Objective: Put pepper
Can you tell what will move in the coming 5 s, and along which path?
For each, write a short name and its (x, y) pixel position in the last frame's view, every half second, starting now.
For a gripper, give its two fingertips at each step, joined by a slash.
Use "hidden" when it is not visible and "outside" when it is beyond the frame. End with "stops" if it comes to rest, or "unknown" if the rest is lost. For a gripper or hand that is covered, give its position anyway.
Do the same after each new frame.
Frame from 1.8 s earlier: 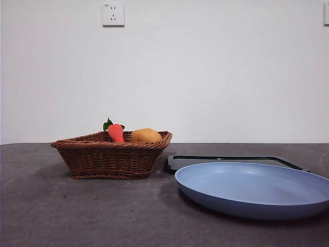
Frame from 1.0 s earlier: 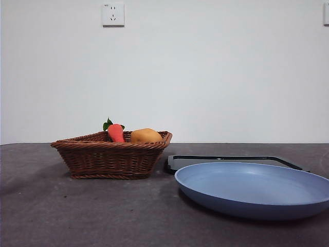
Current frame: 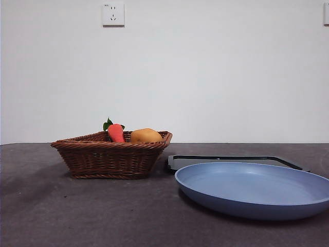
blue plate: (256, 190) (256, 190) (256, 191) (260, 170) (282, 107) (292, 91) (294, 87) (294, 87) (270, 105) (243, 122) (229, 128)
green pepper: hidden hidden hidden hidden hidden hidden hidden hidden hidden (178, 91) (204, 112)
left gripper: outside outside outside outside (62, 62)/(85, 49) (96, 120)/(118, 119) (97, 151)/(120, 152) (99, 157)/(112, 158) (123, 112)/(140, 114) (157, 93)/(177, 97) (180, 112)/(200, 116)
right gripper: outside outside (298, 171)/(320, 179) (308, 163)/(319, 167) (328, 96)/(328, 102) outside outside outside outside (297, 119)/(306, 122) (284, 124)/(295, 127)

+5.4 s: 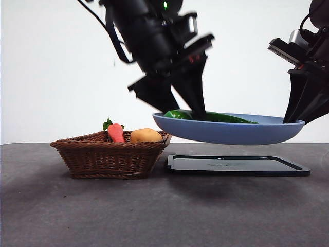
blue plate: (229, 129) (235, 119) (234, 142) (234, 155) stops
green pepper: (208, 118) (222, 110) (226, 136) (227, 151) stops
left gripper: (179, 116)/(204, 118) (165, 31)/(184, 17) (157, 23)/(175, 7) (157, 23)/(174, 8) (157, 23)/(174, 8) (158, 22)/(174, 8) (160, 14)/(176, 4) (162, 4)/(179, 0) outside outside outside
right gripper: (285, 124)/(295, 128) (287, 117)/(294, 121) (277, 141)/(282, 145) (273, 153)/(285, 159) (285, 70)/(300, 78) outside outside outside outside outside outside

